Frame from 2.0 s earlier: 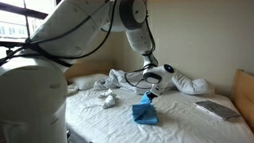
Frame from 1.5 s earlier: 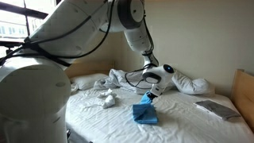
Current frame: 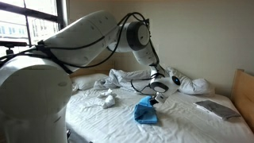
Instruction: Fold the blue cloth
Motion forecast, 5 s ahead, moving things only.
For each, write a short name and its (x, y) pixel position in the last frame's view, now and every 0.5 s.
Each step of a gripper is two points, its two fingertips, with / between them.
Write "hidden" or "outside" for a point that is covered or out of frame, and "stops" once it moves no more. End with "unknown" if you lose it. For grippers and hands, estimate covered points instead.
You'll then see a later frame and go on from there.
gripper: (151, 105)/(151, 105) (152, 105)/(153, 105) (151, 104)/(151, 104) (148, 108)/(149, 108) (150, 111)/(151, 112) (151, 110)/(152, 110) (152, 110)/(156, 111) (155, 111)/(163, 112) (155, 106)/(164, 106) (150, 101)/(158, 103) (143, 97)/(152, 103)

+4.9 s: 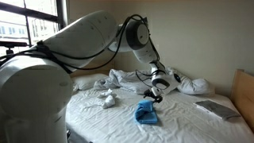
gripper: (144, 98)/(152, 103) (138, 97)/(146, 104) (135, 101)/(142, 110) (135, 101)/(143, 110) (136, 100)/(145, 108) (136, 101)/(144, 109) (136, 101)/(144, 108) (136, 103)/(143, 110) (136, 104)/(143, 111) (138, 106)/(142, 111) (139, 109)/(140, 110)

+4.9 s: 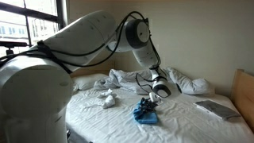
gripper: (139, 108)/(140, 110) (143, 109)/(144, 110) (151, 111)/(151, 112) (149, 109)/(152, 111) (145, 106)/(151, 113) (140, 104)/(146, 113) (135, 104)/(140, 113) (134, 107)/(139, 115) (138, 112)/(140, 115) (143, 116)/(143, 116) (150, 117)/(150, 118)

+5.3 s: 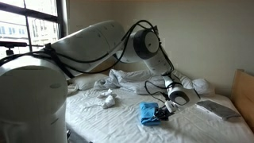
gripper: (153, 119)/(153, 119) (154, 122)/(155, 123) (151, 121)/(154, 125) (154, 118)/(160, 125) (161, 114)/(170, 121) (156, 107)/(164, 111) (148, 106)/(152, 108) (151, 113)/(151, 113) (151, 117)/(151, 117) (154, 120)/(154, 120) (159, 122)/(159, 122)

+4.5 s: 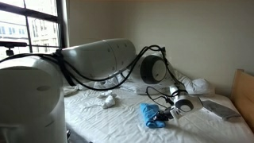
gripper: (154, 120)/(154, 120) (159, 122)/(159, 122) (165, 125)/(165, 125) (170, 121)/(170, 121) (169, 111)/(169, 111) (159, 104)/(159, 104) (151, 101)/(151, 101) (148, 103)/(148, 103) (147, 103)/(147, 103) (144, 103)/(148, 102) (142, 102)/(149, 101)

